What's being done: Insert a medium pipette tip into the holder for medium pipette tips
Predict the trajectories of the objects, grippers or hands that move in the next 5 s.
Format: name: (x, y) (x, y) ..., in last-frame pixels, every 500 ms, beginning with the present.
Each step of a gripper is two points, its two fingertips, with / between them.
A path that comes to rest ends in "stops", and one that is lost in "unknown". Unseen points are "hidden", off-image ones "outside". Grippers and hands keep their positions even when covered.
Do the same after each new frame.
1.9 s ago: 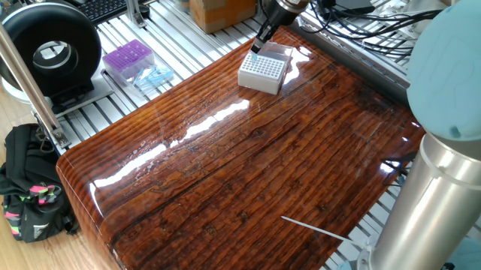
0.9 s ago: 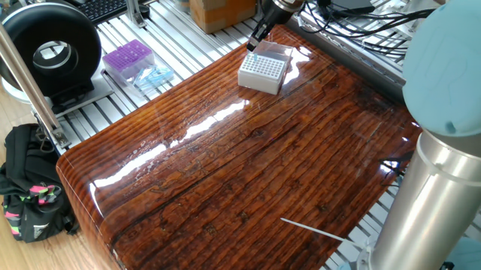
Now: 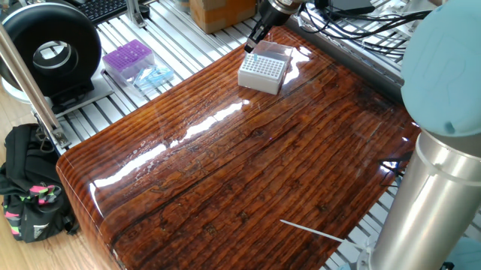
gripper: (247, 51)/(247, 51) (246, 52)/(246, 51) (246, 53)/(247, 53) (246, 53)/(246, 53) (247, 54)/(247, 53) (245, 56)/(248, 52) (243, 57)/(248, 50) (245, 54)/(246, 52) (238, 62)/(238, 62) (243, 68)/(244, 68) (245, 69)/(246, 69)

